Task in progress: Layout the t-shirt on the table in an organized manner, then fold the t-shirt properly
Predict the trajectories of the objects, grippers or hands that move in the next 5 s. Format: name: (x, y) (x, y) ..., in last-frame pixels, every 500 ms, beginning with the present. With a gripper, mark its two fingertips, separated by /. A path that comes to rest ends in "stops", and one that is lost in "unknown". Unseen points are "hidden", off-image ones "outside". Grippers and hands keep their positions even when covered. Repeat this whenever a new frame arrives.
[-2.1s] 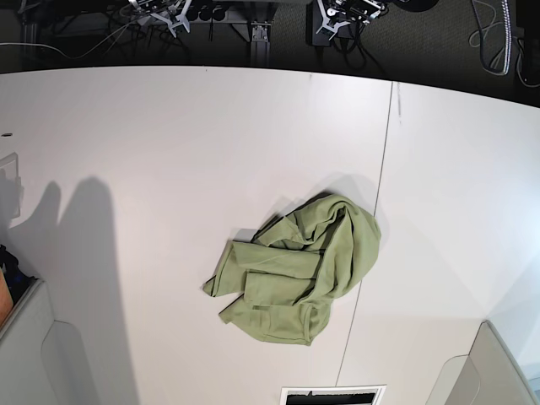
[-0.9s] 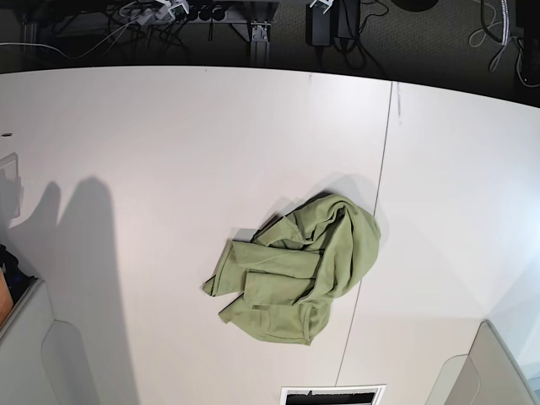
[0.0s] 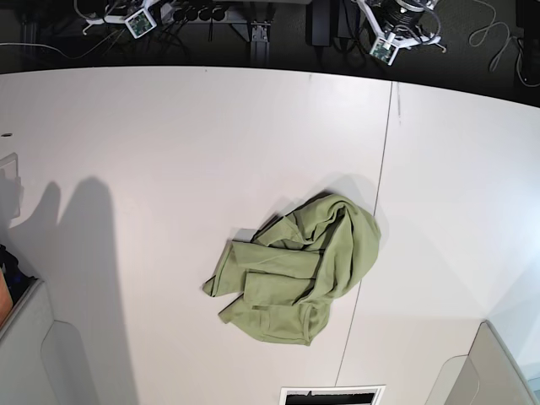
green t-shirt: (300, 268) (299, 269) (298, 270) (298, 270) (293, 270) (269, 259) (224, 230) (211, 202) (213, 203) (211, 203) (220, 208)
robot's left gripper: (374, 61)/(368, 58) (404, 149)/(378, 135) (395, 242)/(371, 232) (368, 250)/(346, 244) (367, 251)/(365, 250) (344, 271)/(342, 270) (214, 170)/(213, 167) (239, 228)/(222, 204) (319, 262)/(301, 252) (298, 255)/(297, 254) (390, 265)/(389, 265)
robot's right gripper: (156, 38)/(149, 42) (153, 174)/(145, 179) (210, 239)/(184, 249) (251, 265)/(227, 272) (230, 276)/(228, 276) (132, 246)/(131, 247) (46, 200)/(45, 200) (47, 196)/(23, 190) (105, 202)/(81, 199) (129, 172)/(127, 172) (89, 177)/(88, 177)

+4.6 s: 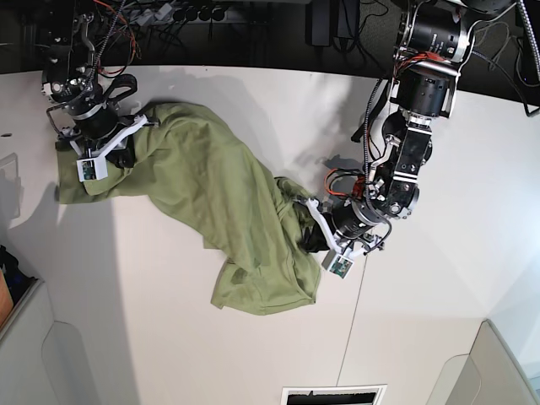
green t-shirt: (211, 202) (222, 210) (232, 217) (235, 219) (233, 218) (229, 212) (238, 209) (239, 212) (234, 226) (229, 239) (224, 246)
robot's left gripper: (304, 255)/(304, 254) (399, 270)/(398, 269) (429, 264)/(428, 263) (410, 253)/(390, 246) (390, 239)/(371, 231) (366, 229)/(365, 228) (387, 225)/(386, 225) (394, 230)/(393, 229) (475, 271)/(473, 270) (422, 303)/(421, 303) (395, 321)/(372, 319)
robot's right gripper: (125, 173)/(124, 173) (87, 177)/(86, 177) (89, 182)/(77, 180) (92, 199)/(75, 197) (79, 186)/(49, 180) (84, 150)/(55, 144) (97, 142)/(70, 135) (97, 154)/(95, 154) (17, 192)/(16, 192) (40, 233)/(39, 233) (73, 269)/(49, 258)

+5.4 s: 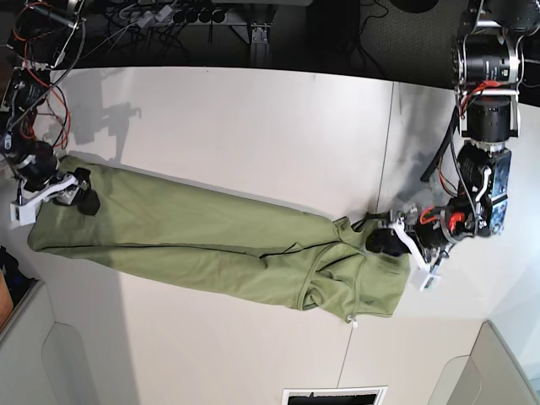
green t-shirt: (221, 243) (222, 232) (224, 213) (235, 172) (235, 171) (234, 173) (234, 177) (239, 185) (241, 187) (241, 188) (229, 192)
robot's left gripper: (381, 253)/(365, 248) (373, 234)/(372, 234) (375, 174)/(374, 174) (416, 178)/(401, 167) (400, 187)/(381, 179) (371, 182)/(368, 181) (349, 276)/(348, 275) (337, 302)/(314, 297) (347, 254)/(325, 246) (345, 255)/(331, 250) (296, 306)/(294, 305)
robot's right gripper: (91, 216)/(71, 208) (90, 197)/(90, 197) (99, 155)/(99, 155) (98, 139)/(98, 139) (96, 145)/(96, 145) (96, 145)/(96, 145) (96, 144)/(95, 144) (96, 145)/(96, 145) (94, 149)/(94, 149) stops

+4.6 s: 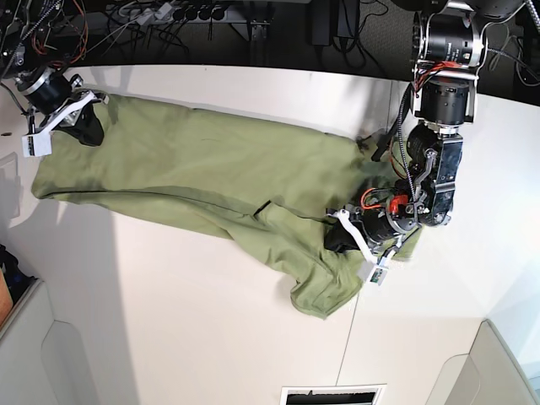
green t-shirt: (241, 188) (226, 192) (214, 196) (213, 196) (214, 197) (214, 197) (214, 197) (215, 200) (220, 209) (222, 210) (237, 211)
robot's left gripper: (323, 252)/(318, 250) (291, 304)/(289, 303) (302, 281)/(285, 272) (295, 294)/(277, 285) (307, 292)/(288, 285) (308, 315)/(289, 307) (302, 314)/(293, 311) (237, 316)/(236, 316) (224, 359)/(200, 351) (224, 292)/(203, 280) (278, 206)/(260, 193)
robot's right gripper: (94, 150)/(94, 150) (94, 150)/(94, 150) (94, 150)/(94, 150) (94, 150)/(94, 150) (94, 148)/(94, 148) (94, 148)/(94, 148) (94, 148)/(94, 148) (95, 147)/(94, 147) (95, 147)/(95, 147) (90, 161)/(90, 161) (96, 189)/(96, 189)

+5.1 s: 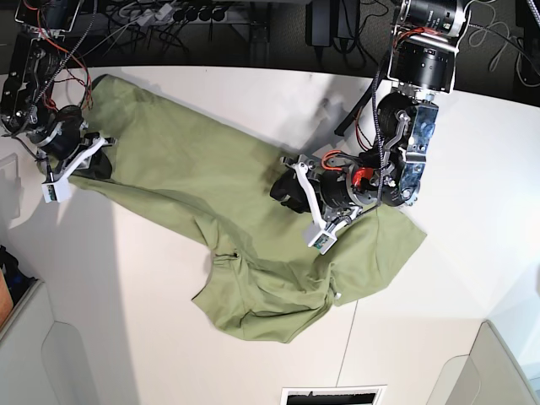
green t-shirt: (245, 212) (256, 216) (236, 213) (236, 213) (225, 213) (219, 207) (219, 203) (220, 199) (226, 200) (233, 201) (229, 200)
robot's left gripper: (288, 207)/(270, 194) (300, 244)/(281, 233) (264, 265)/(246, 250) (248, 181)/(236, 168) (308, 184)/(295, 169) (272, 218)/(258, 201) (255, 191)/(241, 179) (260, 184)/(246, 172) (299, 188)/(286, 176) (302, 194)/(290, 181) (255, 136)/(246, 122)
robot's right gripper: (103, 182)/(103, 182) (144, 142)/(144, 142) (135, 215)/(135, 215) (209, 231)/(209, 231) (169, 223)/(169, 223) (173, 200)/(173, 200) (182, 254)/(182, 254) (177, 256)/(177, 256) (121, 253)/(121, 253) (121, 287)/(121, 287) (136, 258)/(136, 258)

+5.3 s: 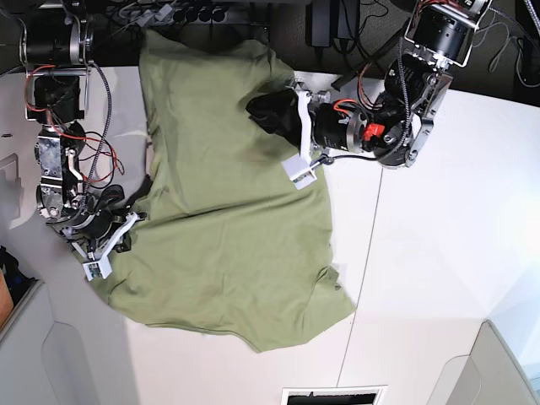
green t-shirt: (222, 201) (208, 199) (195, 201) (177, 204) (172, 211) (172, 211) (195, 211) (188, 213) (175, 211) stops
robot's left gripper: (259, 123)/(250, 109) (325, 184)/(313, 173) (333, 144)/(321, 133) (330, 150)/(315, 137) (273, 167)/(253, 151) (240, 180)/(219, 170) (263, 227)/(261, 226) (137, 201)/(135, 196) (175, 240)/(153, 209) (240, 223)/(215, 199) (273, 187)/(249, 165)
robot's right gripper: (123, 255)/(123, 255) (112, 257)/(112, 257) (158, 193)/(158, 193) (128, 234)/(127, 234) (142, 249)/(142, 249) (123, 221)/(123, 221) (113, 213)/(113, 213) (113, 211)/(112, 211) (111, 210)/(111, 210) (112, 202)/(112, 202) (120, 194)/(120, 194)

